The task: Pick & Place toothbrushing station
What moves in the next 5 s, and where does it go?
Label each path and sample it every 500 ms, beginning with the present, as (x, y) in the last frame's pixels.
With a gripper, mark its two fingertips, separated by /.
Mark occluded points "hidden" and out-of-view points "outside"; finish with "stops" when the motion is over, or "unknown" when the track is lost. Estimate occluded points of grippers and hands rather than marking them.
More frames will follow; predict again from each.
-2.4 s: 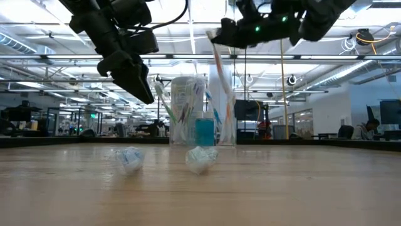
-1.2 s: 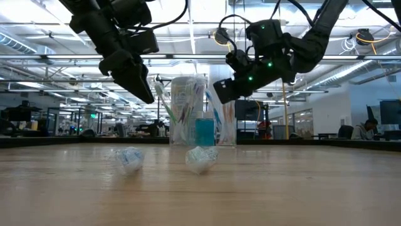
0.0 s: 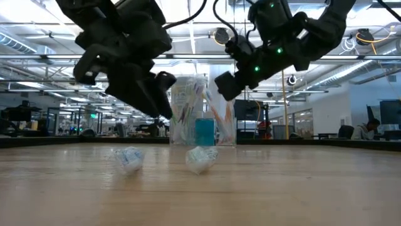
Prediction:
wrapped blue toothbrush: (129, 159) (142, 145) (154, 131) (176, 80) (184, 47) (191, 71) (191, 84) (192, 92) stops
robot's left gripper: (167, 114)/(155, 112) (143, 150)/(115, 150) (140, 153)/(133, 153) (184, 65)/(184, 65) (184, 38)/(184, 38) (191, 69)/(191, 69) (192, 73)/(192, 73) (195, 85)/(196, 85) (190, 83)/(191, 84) (190, 88)/(196, 88) (194, 88)/(195, 88)
robot's right gripper: (222, 92)/(230, 87) (228, 88)/(237, 83) (230, 92)/(239, 88) (247, 86)/(255, 83) (273, 75)/(281, 78) (268, 65)/(274, 70) stops

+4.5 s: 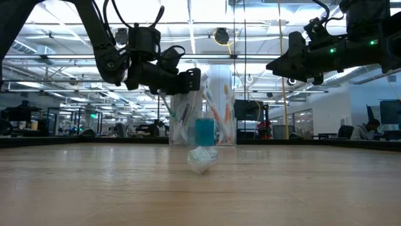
wrapped blue toothbrush: (191, 96) (191, 94) (190, 98) (188, 103) (185, 107) (182, 110) stops
robot's left gripper: (190, 88)/(196, 88) (194, 88)/(195, 88) (193, 89)/(193, 89) (189, 93)/(190, 93) (185, 93)/(186, 93) (183, 104)/(185, 104) (183, 104)/(185, 105) (174, 99)/(181, 99) (173, 73)/(180, 73) (165, 53)/(170, 53) (156, 58)/(161, 57)
robot's right gripper: (268, 66)/(274, 70) (268, 66)/(274, 70) (268, 66)/(274, 70) (268, 65)/(274, 69) (268, 65)/(274, 69) (268, 65)/(274, 69) (268, 65)/(274, 70) (267, 67)/(273, 71) (250, 76)/(253, 80) (229, 98)/(219, 98) (224, 122)/(205, 125)

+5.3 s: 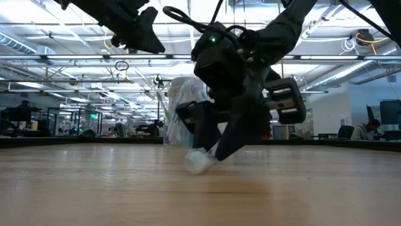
wrapped green toothbrush: (202, 159) (199, 155) (217, 108) (217, 71) (217, 84) (218, 102) (218, 113) stops
robot's left gripper: (159, 52)/(164, 50) (159, 52)/(165, 50) (159, 53)/(164, 51) (159, 51)/(165, 49) (159, 52)/(164, 50) (158, 53)/(164, 51) (158, 53)/(164, 51) (158, 53)/(163, 52) (158, 53)/(163, 52) (158, 53)/(163, 53) (155, 44)/(158, 45)
robot's right gripper: (220, 155)/(201, 155) (219, 164)/(217, 164) (213, 107)/(213, 107) (222, 43)/(222, 43) (212, 75)/(212, 75) (215, 93)/(216, 93) (215, 104)/(216, 104) (224, 101)/(224, 101) (226, 107)/(226, 107) (229, 95)/(233, 94) (249, 68)/(252, 66)

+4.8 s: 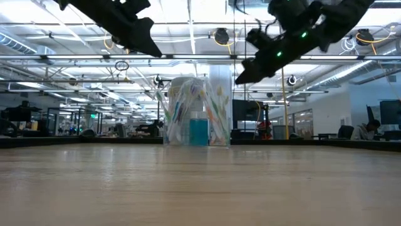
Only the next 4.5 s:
robot's left gripper: (157, 54)/(162, 55) (133, 37)/(135, 38) (118, 30)/(118, 28) (106, 23)/(104, 20) (85, 9)/(78, 5) (91, 20)/(84, 16) (100, 48)/(94, 45) stops
robot's right gripper: (237, 82)/(241, 80) (263, 44)/(265, 44) (280, 37)/(281, 39) (306, 28)/(303, 32) (319, 28)/(314, 33) (316, 37)/(311, 42) (315, 40)/(310, 45) stops

